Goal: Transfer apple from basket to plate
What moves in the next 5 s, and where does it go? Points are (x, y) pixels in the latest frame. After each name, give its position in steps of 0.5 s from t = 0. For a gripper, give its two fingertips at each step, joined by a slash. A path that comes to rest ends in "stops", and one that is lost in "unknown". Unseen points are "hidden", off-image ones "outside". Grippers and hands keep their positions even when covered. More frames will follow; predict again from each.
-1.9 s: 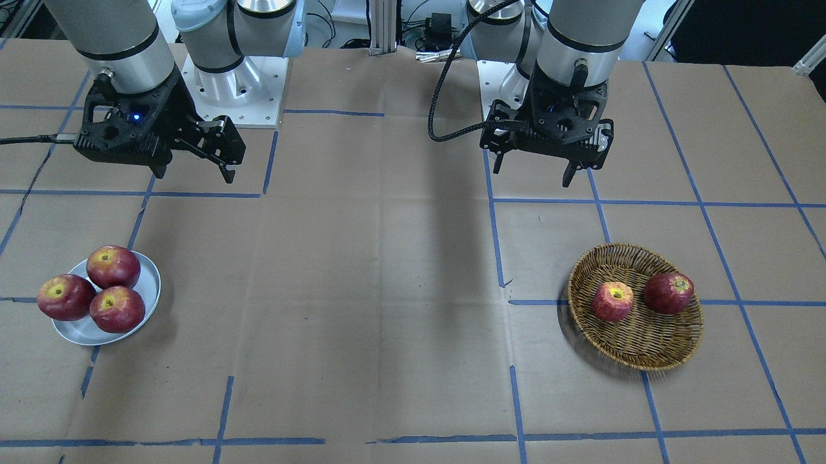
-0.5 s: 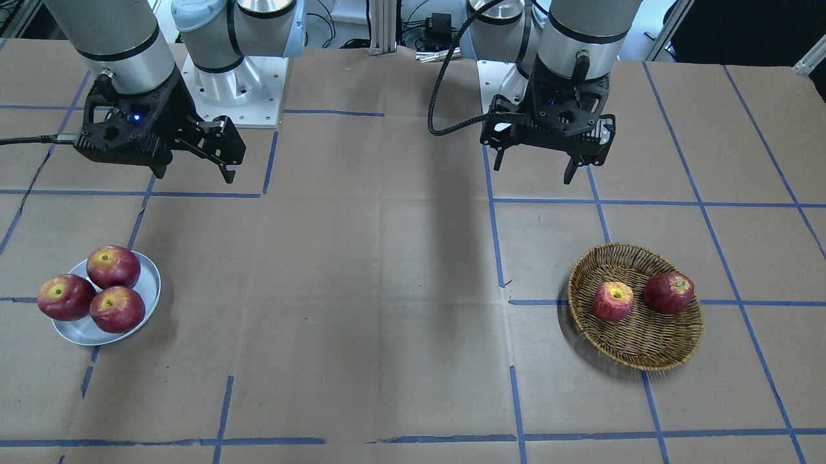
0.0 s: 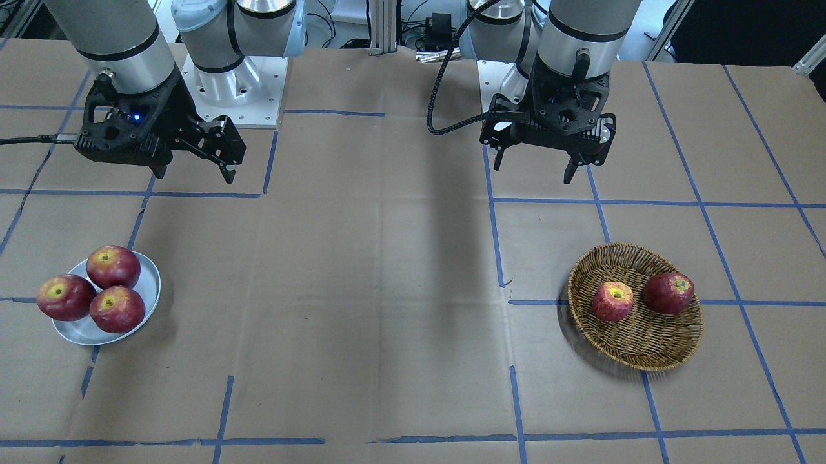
red-yellow apple: (613, 302) (613, 302) (613, 302) (613, 302) (613, 302) (613, 302) (613, 302) (613, 302) (609, 302) (534, 303) (458, 303)
robot's left gripper: (562, 180)/(499, 168) (563, 180)/(500, 167) (571, 183)/(511, 165) (619, 229)/(566, 212) (641, 286)/(592, 267) (637, 309)/(593, 283) (629, 317)/(587, 290) (619, 317)/(580, 290) (620, 315)/(594, 298) (592, 317)/(566, 303) (467, 312)/(439, 303)

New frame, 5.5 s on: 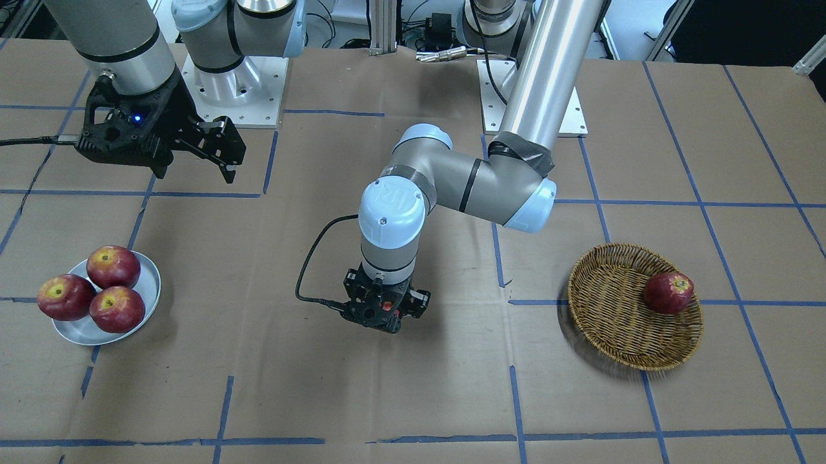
robot's left gripper: (401, 316)/(375, 308) (398, 310)/(373, 302) (397, 310)/(372, 303) (405, 311)/(363, 298) (411, 296)/(364, 281) (492, 229)/(434, 212) (599, 171)/(535, 157) (613, 166)/(548, 156) (608, 176)/(544, 167) (592, 177)/(529, 167) (586, 177)/(523, 166)
robot's right gripper: (230, 179)/(167, 174) (230, 179)/(167, 174) (230, 179)/(167, 174) (230, 178)/(167, 174) (230, 177)/(167, 173) (230, 174)/(167, 169) (252, 190)/(189, 186) (353, 239)/(293, 234) (400, 290)/(347, 285) (405, 301)/(356, 298) (404, 304)/(358, 301)

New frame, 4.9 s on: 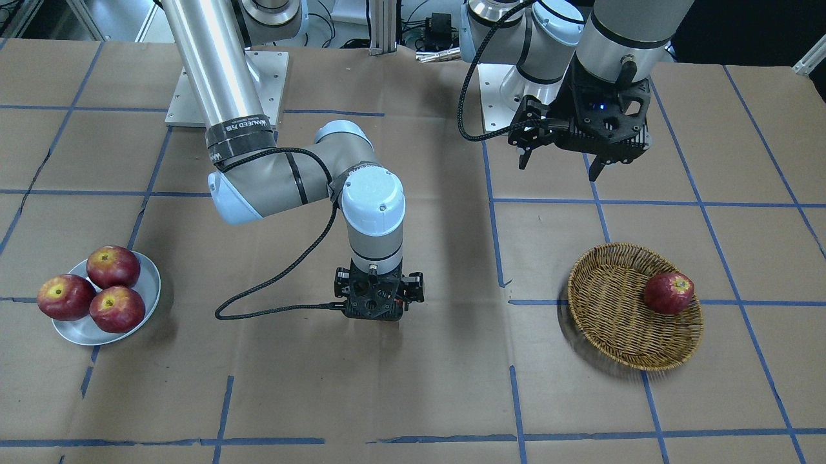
red-yellow apple: (383, 300) (379, 303) (370, 304) (228, 284) (91, 270) (78, 279) (73, 284) (74, 284) (76, 282) stops
robot's right gripper: (404, 304)/(357, 301) (399, 307)/(366, 305) (388, 309)/(359, 307) (266, 284)/(232, 285) (112, 268)/(75, 272) (92, 278)/(59, 283) (103, 287)/(71, 292) (101, 287)/(70, 292) (96, 280)/(39, 287) (88, 248)/(22, 255) (159, 193)/(90, 195)

